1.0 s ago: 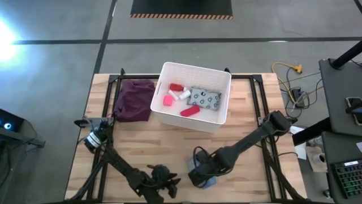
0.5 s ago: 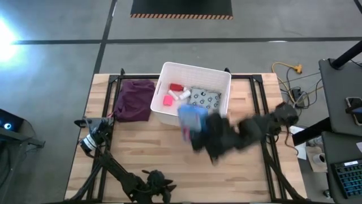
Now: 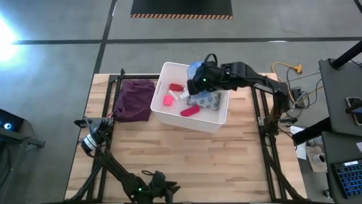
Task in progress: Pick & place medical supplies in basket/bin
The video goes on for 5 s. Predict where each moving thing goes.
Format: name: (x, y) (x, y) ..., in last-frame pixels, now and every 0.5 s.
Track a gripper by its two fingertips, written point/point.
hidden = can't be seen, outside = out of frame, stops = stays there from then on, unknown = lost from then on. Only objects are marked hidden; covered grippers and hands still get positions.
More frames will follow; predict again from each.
blue first aid kit: (200, 81) (203, 97) (206, 112) stops
robot's left gripper: (177, 184)/(180, 187) (180, 172)/(183, 175) (180, 131)/(181, 136) (149, 109)/(149, 112) (136, 113)/(133, 118) (136, 118)/(134, 123) (136, 116)/(135, 121) (138, 115)/(138, 120) (141, 119)/(140, 125) stops
robot's right gripper: (196, 86)/(204, 84) (200, 84)/(211, 79) (221, 97)/(228, 89) (235, 113)/(240, 104) (215, 124)/(213, 116) (226, 121)/(224, 112) (236, 126)/(232, 117) (231, 132)/(229, 123) stops

